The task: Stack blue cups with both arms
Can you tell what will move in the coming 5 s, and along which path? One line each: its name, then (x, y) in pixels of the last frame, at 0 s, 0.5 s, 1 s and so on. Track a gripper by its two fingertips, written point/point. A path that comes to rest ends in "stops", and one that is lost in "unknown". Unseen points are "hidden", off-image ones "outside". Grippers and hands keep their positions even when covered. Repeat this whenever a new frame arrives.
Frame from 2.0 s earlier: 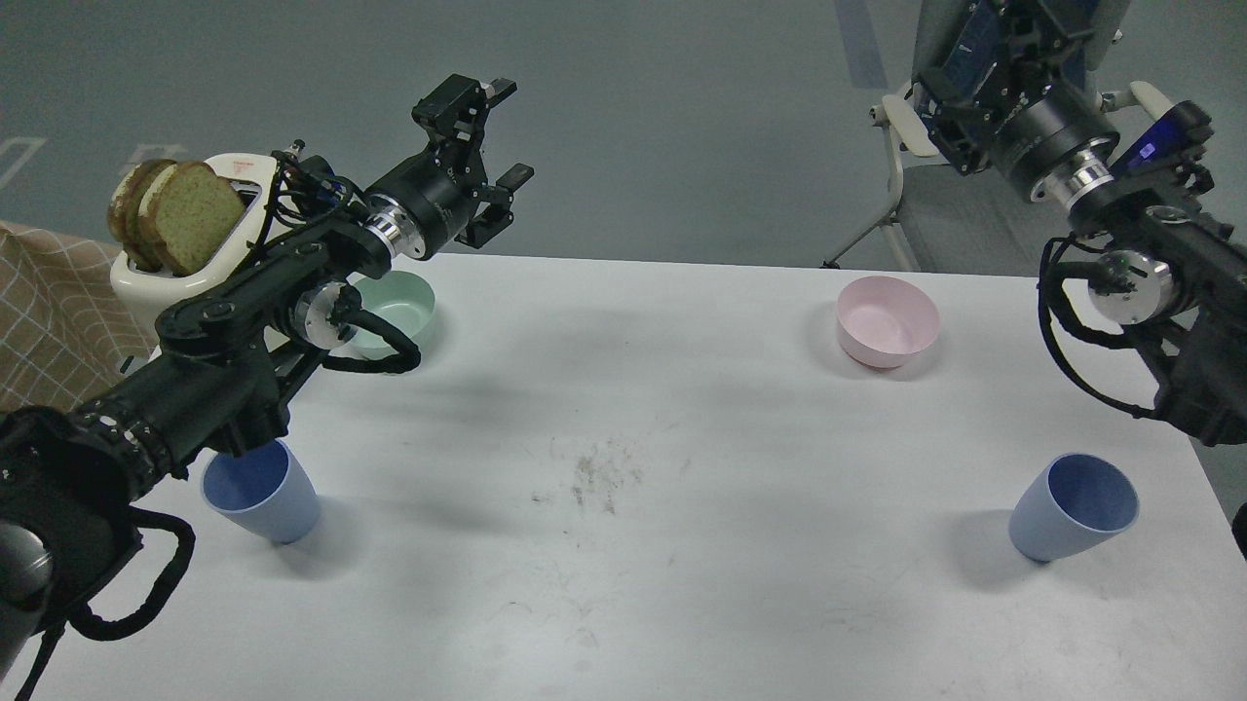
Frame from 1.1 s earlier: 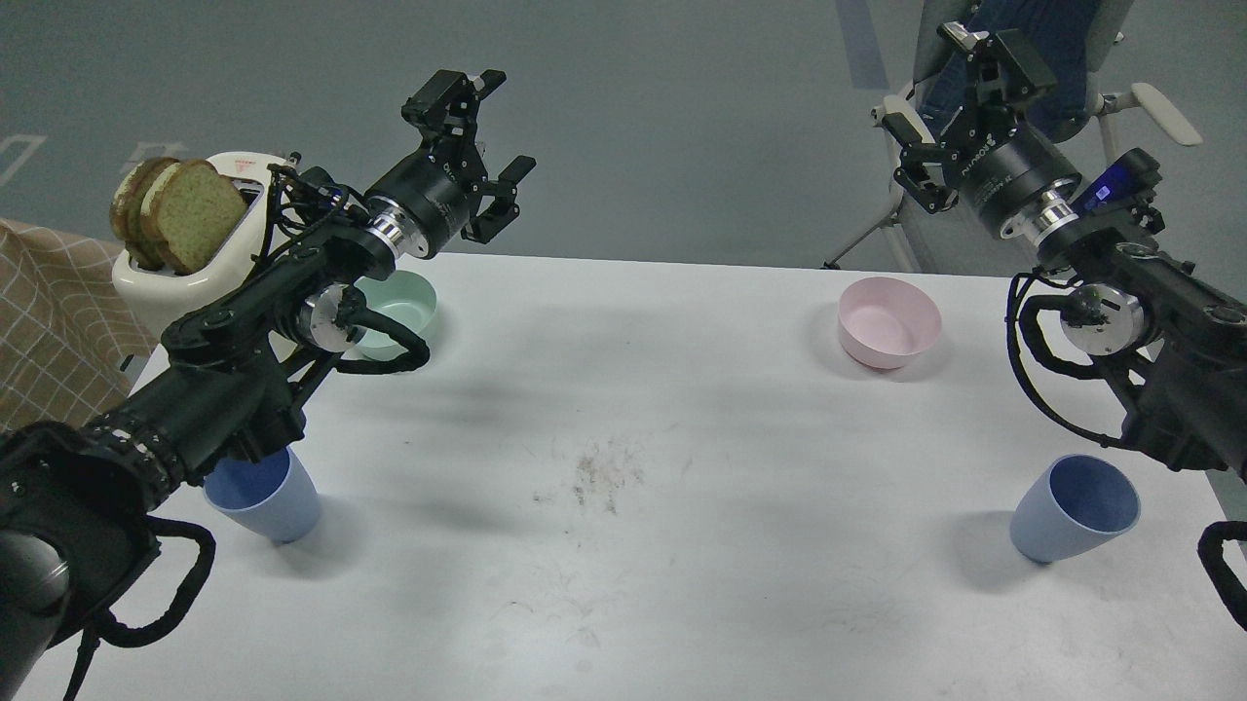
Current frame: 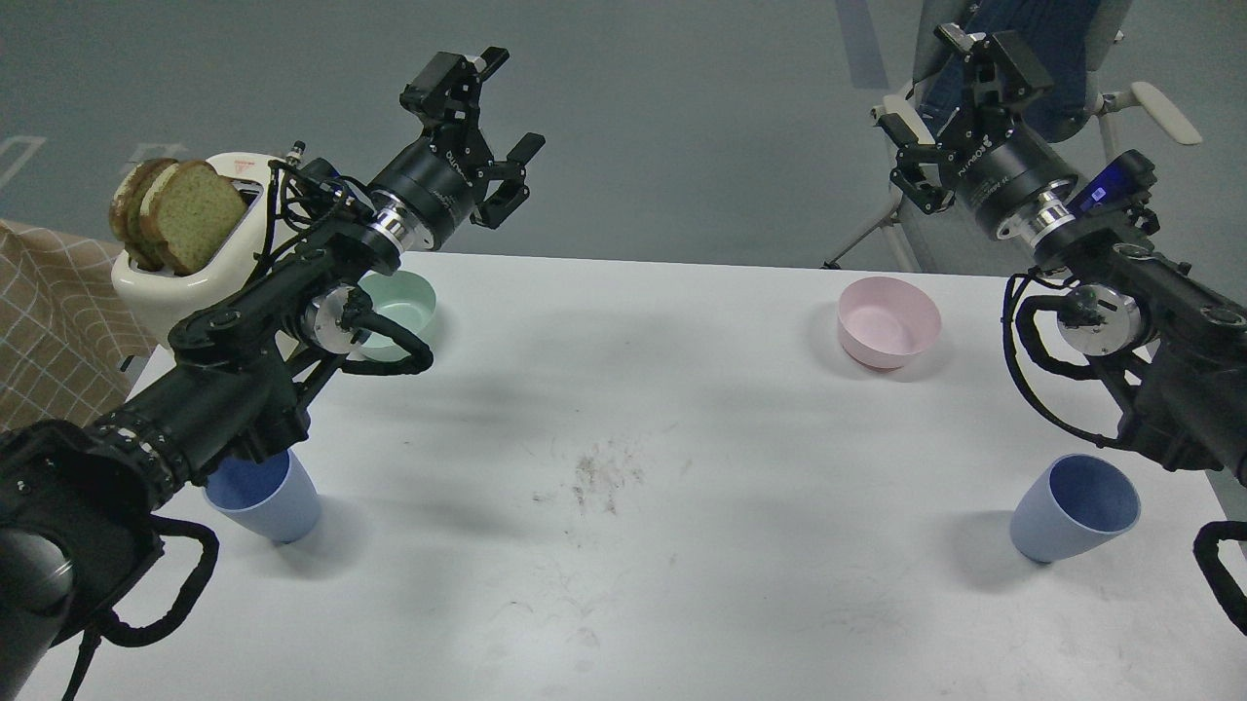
blue cup: (263, 489) (263, 489) (263, 489) (263, 489) (263, 489) (263, 489) (269, 473) (441, 343) (622, 430) (668, 461) (664, 458)
robot's left gripper: (500, 56)/(538, 135) (504, 52)/(541, 132) (478, 59)/(465, 116) (244, 322)/(180, 289) (278, 438)/(224, 411) (249, 453)/(241, 449) (239, 454)/(239, 454) (420, 303)/(420, 303) (645, 392)/(645, 392) (666, 423)/(666, 423) (678, 448)/(656, 381)
robot's right gripper: (941, 31)/(887, 114) (941, 33)/(887, 115) (948, 29)/(893, 112) (942, 38)/(888, 120) (939, 46)/(886, 128) (943, 51)/(891, 132) (948, 50)/(895, 131) outside/(908, 37) outside outside outside

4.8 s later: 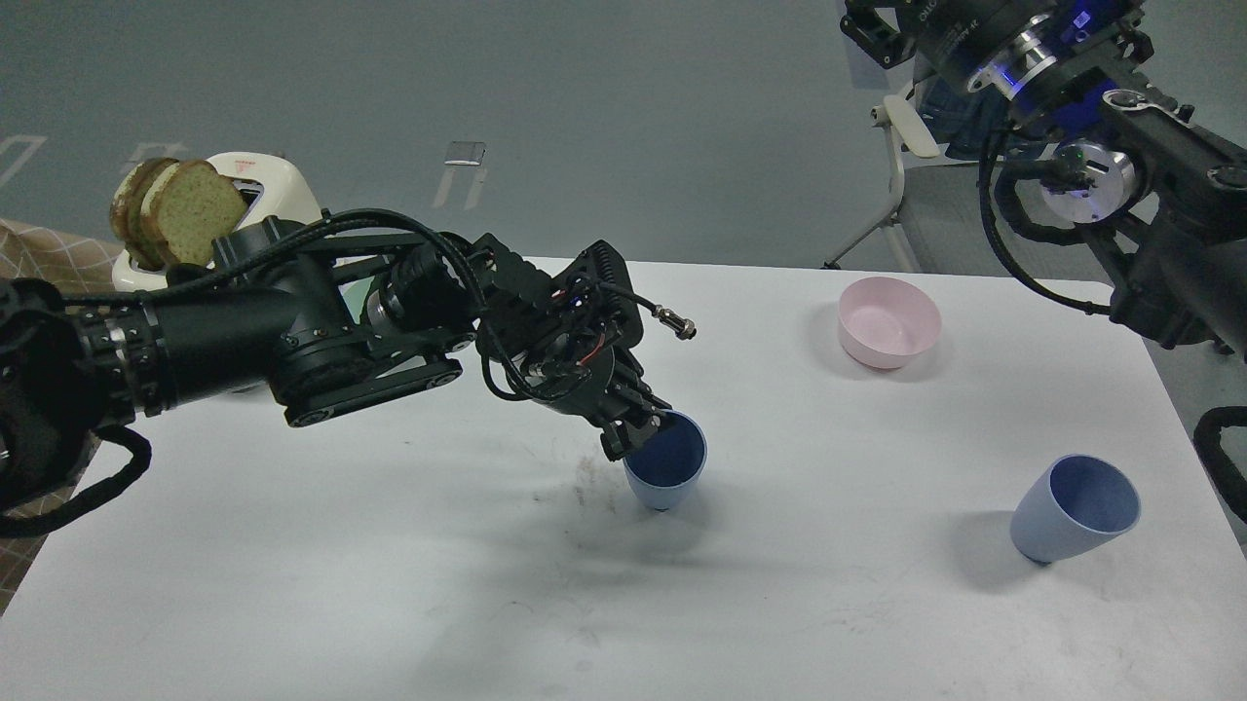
blue cup: (1074, 508) (1074, 508) (1074, 508) (1074, 508) (1074, 508) (1082, 508) (1080, 448) (901, 356) (775, 333) (701, 374) (673, 402)
robot's left gripper: (671, 447)/(657, 397) (720, 303)/(673, 261) outside/(588, 53) (622, 5)/(614, 86) (623, 18)/(616, 98) (620, 24)/(613, 103) (619, 17)/(613, 97) (617, 16)/(611, 97) (610, 8)/(605, 89) outside/(594, 79) outside/(594, 79)
robot's right gripper: outside outside (1095, 204)/(1138, 238) (1221, 436)/outside (1165, 476)/(1226, 471) (1134, 498)/(1134, 498) (1132, 435)/(1132, 435) (982, 250)/(982, 250) (770, 303)/(770, 303) (690, 337)/(690, 337) (688, 349)/(691, 344)

